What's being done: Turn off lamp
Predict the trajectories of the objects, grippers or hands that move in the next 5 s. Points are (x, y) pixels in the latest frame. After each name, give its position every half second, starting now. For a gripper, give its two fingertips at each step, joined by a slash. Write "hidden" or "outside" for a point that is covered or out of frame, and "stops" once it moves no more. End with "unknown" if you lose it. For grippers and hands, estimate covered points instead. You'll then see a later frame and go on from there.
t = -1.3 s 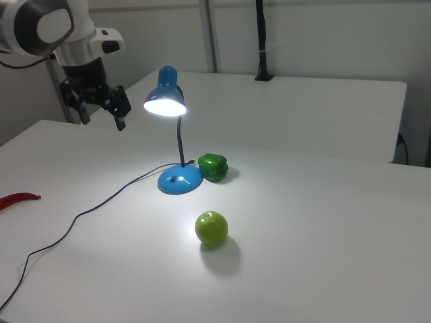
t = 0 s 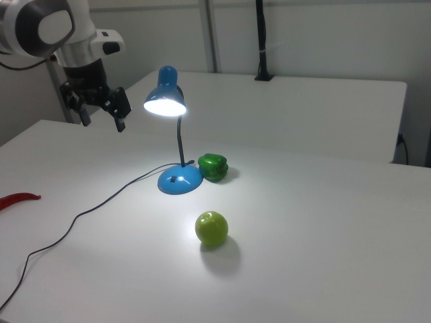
gripper: (131, 131)/(100, 127) (122, 134)/(112, 132) (117, 134)/(117, 134) (118, 137)/(117, 137) (118, 152)/(118, 151) (135, 168)/(135, 168) (145, 179)/(144, 179) (156, 182)/(155, 182) (167, 181)/(167, 181) (175, 181)/(174, 181) (178, 181)/(177, 181)

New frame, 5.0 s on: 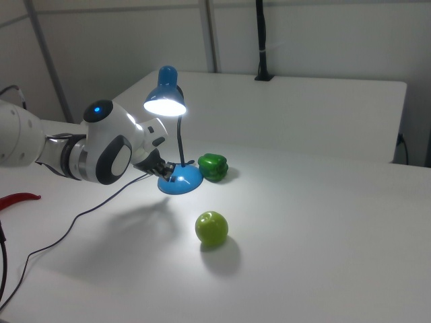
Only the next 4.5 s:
gripper: (178, 181)/(177, 181) (181, 179)/(181, 179) (183, 180)/(182, 180) (183, 181)/(183, 181) (183, 183)/(183, 183) (182, 186)/(181, 186) (165, 188)/(165, 188) (148, 177)/(131, 174) (127, 148)/(101, 140) (112, 135)/(87, 127)

